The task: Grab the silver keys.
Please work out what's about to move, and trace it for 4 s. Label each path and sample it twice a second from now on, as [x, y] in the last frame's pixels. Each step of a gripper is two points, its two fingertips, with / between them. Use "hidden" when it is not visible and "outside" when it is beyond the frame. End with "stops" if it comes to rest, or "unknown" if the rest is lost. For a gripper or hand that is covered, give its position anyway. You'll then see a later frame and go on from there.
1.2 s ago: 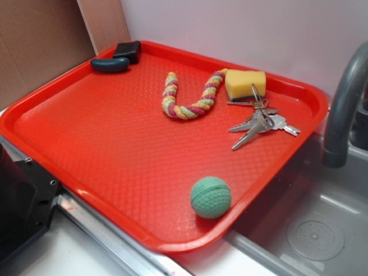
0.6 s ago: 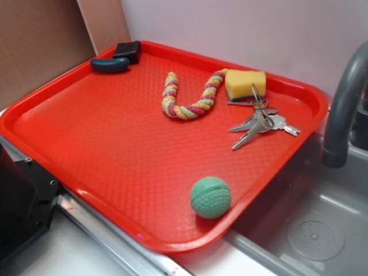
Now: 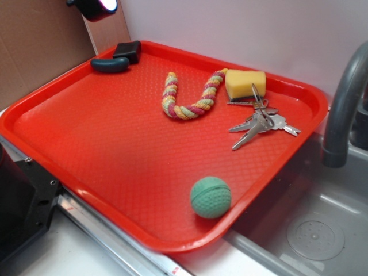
silver keys: [263, 120] [263, 120] [263, 120] [263, 120] [263, 120] [261, 120] [196, 81] [116, 31] [68, 1]
robot's right gripper: [123, 17]/outside [123, 17]/outside [183, 47]/[228, 29] [216, 76]/[264, 67] [234, 97]/[278, 96] [244, 111]/[268, 111] [248, 104]/[259, 105] [145, 28]/[154, 31] outside

